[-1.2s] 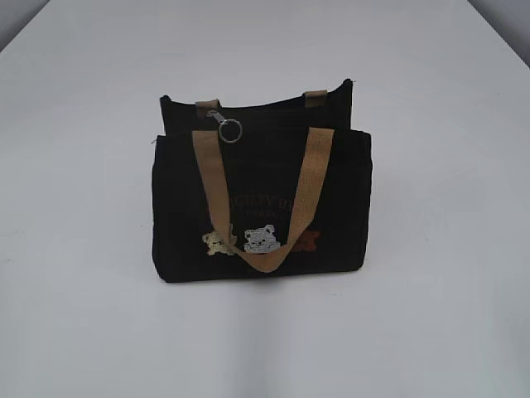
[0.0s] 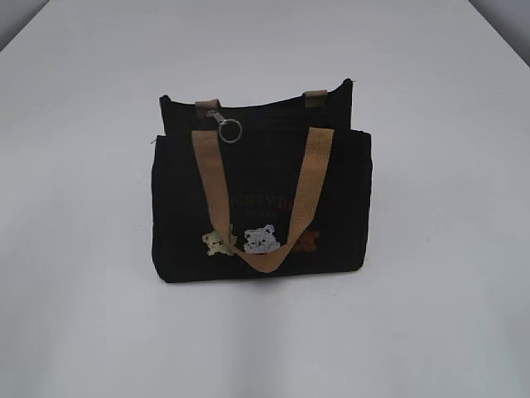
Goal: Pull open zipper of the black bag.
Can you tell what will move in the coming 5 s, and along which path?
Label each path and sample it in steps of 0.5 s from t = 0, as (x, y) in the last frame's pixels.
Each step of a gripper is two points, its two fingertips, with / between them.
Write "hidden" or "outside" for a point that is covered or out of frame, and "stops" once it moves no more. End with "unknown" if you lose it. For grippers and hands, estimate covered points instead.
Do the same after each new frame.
metal ring zipper pull: (226, 127) (227, 126) (229, 126) (229, 125) (229, 125) (229, 126) (284, 124) (339, 122) stops
robot's left gripper: outside (122, 163)/(137, 186) (189, 195)/(199, 215) (202, 203)/(204, 206) (203, 203)/(204, 206) (203, 204)/(204, 207) (203, 204)/(204, 207) (136, 238)/(150, 242) outside outside outside
robot's right gripper: outside outside outside (444, 159)/(463, 140) (269, 116)/(279, 99) (227, 127)/(228, 126) (376, 115)/(383, 112) (434, 190)/(469, 184) outside outside outside

